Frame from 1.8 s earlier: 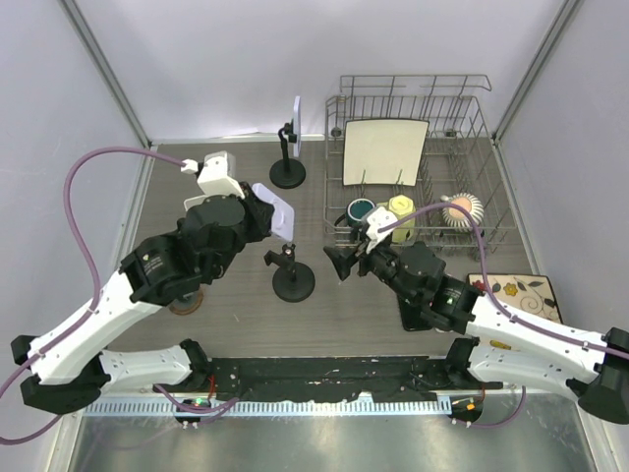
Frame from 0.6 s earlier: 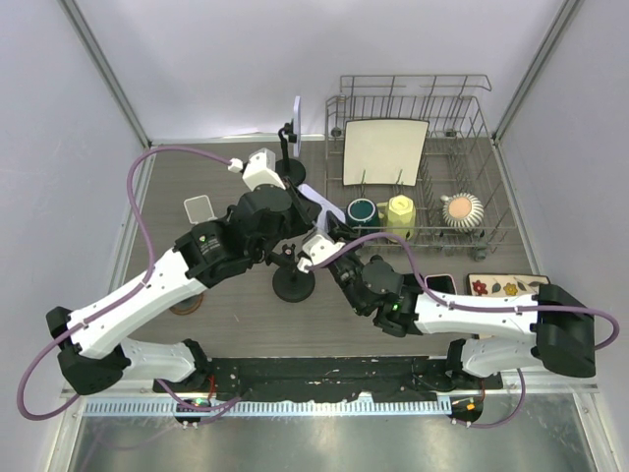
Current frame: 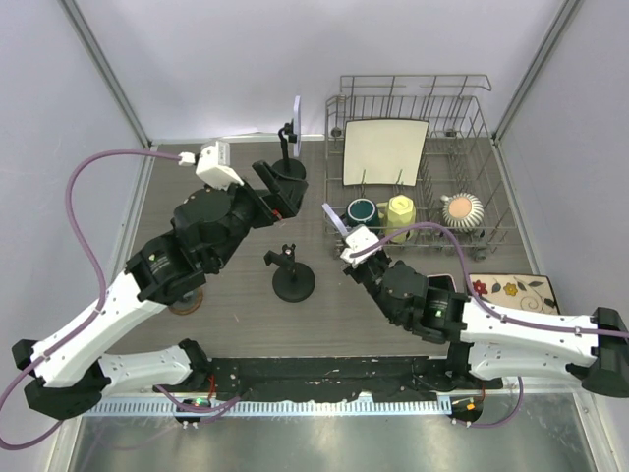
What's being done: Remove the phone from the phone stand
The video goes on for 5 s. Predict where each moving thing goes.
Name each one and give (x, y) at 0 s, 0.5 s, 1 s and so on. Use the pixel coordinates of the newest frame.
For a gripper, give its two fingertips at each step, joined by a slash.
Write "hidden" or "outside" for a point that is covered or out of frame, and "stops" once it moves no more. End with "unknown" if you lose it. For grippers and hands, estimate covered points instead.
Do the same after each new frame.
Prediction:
lavender-cased phone: (339, 226) (362, 278) (366, 294) (370, 300) (377, 302) stops
black round-base phone stand: (291, 274) (291, 274) (291, 274) (291, 274) (291, 274) (291, 274) (291, 274) (291, 274) (289, 271) (273, 245) (249, 210)
robot's left gripper: (271, 191)/(305, 181) (255, 195)/(295, 196) (242, 203)/(282, 204) (234, 210)/(274, 213) (232, 215)/(273, 221) (236, 224)/(276, 234) (251, 242)/(287, 258) (254, 249)/(277, 262) (262, 257)/(276, 265) (268, 250)/(268, 250) (222, 194)/(223, 194)
robot's right gripper: (344, 238)/(349, 235) (360, 280)/(364, 278) (365, 300)/(368, 300) (368, 303)/(371, 304) (374, 301)/(385, 303) (375, 297)/(396, 298) (370, 268)/(398, 266) (373, 259)/(402, 257) stops

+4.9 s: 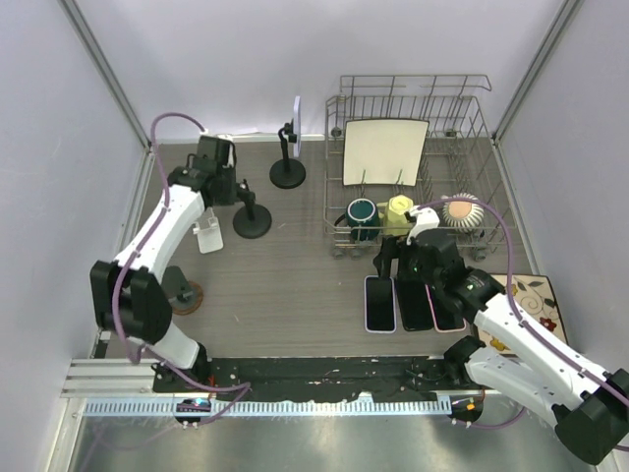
lavender-cased phone: (297, 126) (297, 126) (297, 126) (297, 126) (297, 126) (297, 126) (288, 154) (290, 197) (307, 237) (318, 251) (320, 254)
black round-base phone stand: (250, 211) (245, 204) (240, 196) (235, 189) stops
black round-base phone stand: (287, 159) (287, 159) (287, 159) (287, 159) (287, 159) (287, 159) (282, 188) (286, 231) (300, 266) (308, 276) (308, 276)
robot's left gripper: (228, 200)/(229, 200) (200, 174)/(217, 170) (193, 153)/(226, 143) (251, 125)/(285, 122) (282, 111)/(312, 113) (293, 117)/(300, 118) (289, 138)/(292, 139) (279, 184)/(282, 184) (307, 229)/(310, 231) (306, 230)/(332, 241) (274, 206)/(309, 214)
robot's right gripper: (376, 260)/(405, 256) (384, 260)/(414, 256) (385, 259)/(415, 255) (386, 258)/(417, 254) (389, 257)/(420, 254) (388, 259)/(419, 255) (384, 258)/(415, 253) (370, 254)/(397, 243) (353, 257)/(376, 249) (346, 262)/(368, 253) (326, 263)/(347, 246)

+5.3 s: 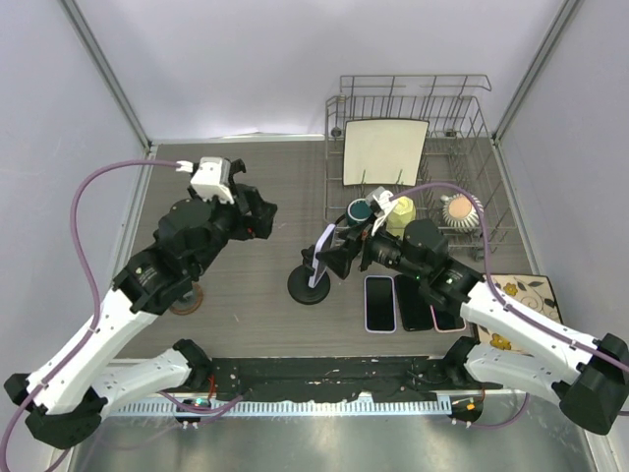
robot's left gripper: (242, 202)/(276, 205) (245, 224)/(278, 229) (248, 226)/(281, 234) (258, 235)/(288, 248) (258, 239)/(287, 252) (264, 247)/(293, 267) (293, 252)/(315, 276) (312, 259)/(319, 268) (315, 262)/(316, 264) stops
robot's right gripper: (317, 254)/(338, 234) (311, 250)/(332, 229) (318, 245)/(345, 226) (323, 237)/(357, 225) (321, 240)/(353, 232) (326, 238)/(335, 236) (325, 240)/(330, 238) (323, 240)/(327, 238) (317, 243)/(328, 238) (314, 236)/(326, 232) (317, 239)/(321, 237)

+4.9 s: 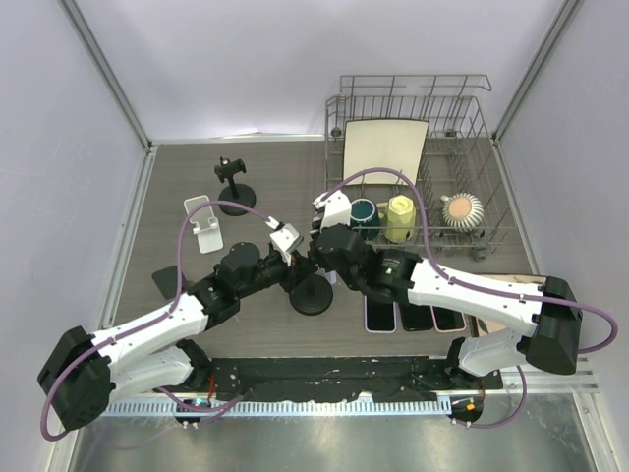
lavender-cased phone: (325, 251) (327, 254) (329, 257) (330, 260) (330, 262) (330, 260) (330, 256) (332, 256) (330, 257) (330, 259) (329, 263)
black round-base phone stand: (312, 283) (312, 289) (313, 293) (314, 293) (314, 293) (317, 293) (320, 292) (320, 292) (320, 292) (320, 293) (317, 300)
robot's left gripper: (314, 264)/(316, 265) (312, 262)/(314, 263) (314, 266)/(316, 267) (311, 273)/(315, 276) (303, 264)/(317, 278) (322, 273)/(322, 274) (321, 272)/(321, 272) (321, 272)/(322, 273) (321, 271)/(321, 272) (320, 269)/(320, 269) (315, 272)/(316, 273)
robot's right gripper: (317, 239)/(321, 237) (318, 242)/(323, 240) (325, 247)/(329, 246) (324, 253)/(329, 252) (323, 255)/(327, 253) (324, 251)/(329, 249) (321, 249)/(334, 243) (317, 239)/(332, 233) (319, 243)/(324, 241) (321, 245)/(326, 243) (324, 247)/(329, 246)

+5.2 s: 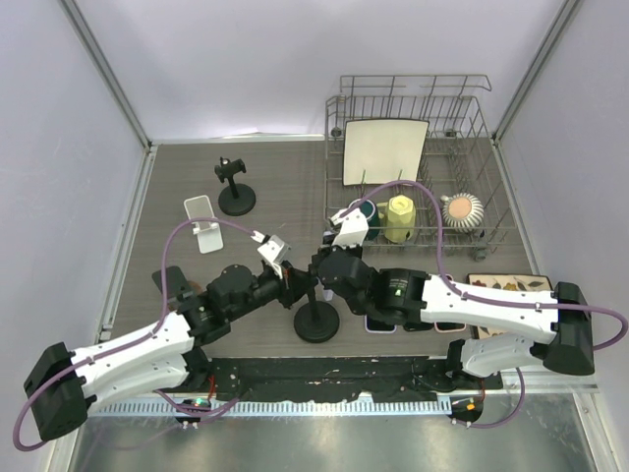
lavender-cased phone: (328, 265) (328, 267) (328, 267) (342, 265) (374, 262) (406, 259) (412, 261) (403, 258) (379, 250) (368, 248) (368, 250)
black round-base phone stand: (316, 304) (315, 305) (311, 306) (300, 294) (282, 265) (264, 236) (276, 213) (281, 202) stops
robot's left gripper: (313, 275)/(314, 276) (311, 275)/(313, 275) (311, 275)/(312, 276) (290, 267)/(292, 267) (281, 262)/(283, 262) (265, 210)/(266, 210) (276, 179)/(281, 181) (256, 173)/(287, 183) (289, 218)/(320, 244) (336, 248)/(361, 280) (355, 245)/(375, 267)
robot's right gripper: (324, 249)/(329, 248) (326, 247)/(331, 247) (328, 248)/(334, 248) (391, 244)/(396, 245) (406, 236)/(411, 236) (403, 241)/(409, 240) (411, 244)/(417, 244) (403, 241)/(408, 240) (372, 223)/(377, 223) (368, 226)/(373, 228) (372, 231)/(376, 233)

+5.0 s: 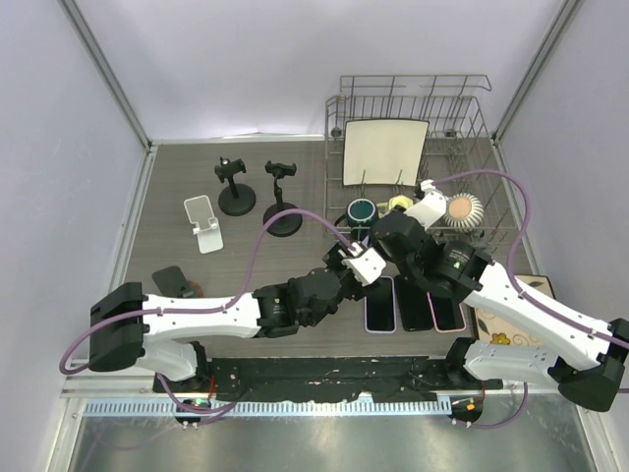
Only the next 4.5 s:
lavender-cased phone: (368, 250) (366, 253) (342, 264) (305, 279) (325, 286) (344, 289) stops
robot's left gripper: (356, 246)/(374, 266) (364, 257)/(365, 259) (340, 269)/(343, 271) (302, 291)/(305, 291) (315, 301)/(317, 300) (345, 299)/(347, 298) (333, 296)/(350, 287) (298, 274)/(317, 258) (207, 205)/(233, 185) (90, 189)/(132, 171)
robot's right gripper: (372, 231)/(376, 233) (371, 228)/(381, 234) (392, 210)/(416, 222) (416, 213)/(440, 223) (406, 218)/(431, 226) (402, 220)/(427, 227) (412, 219)/(439, 227) (391, 217)/(422, 221) (386, 204)/(417, 208) (480, 176)/(519, 191)

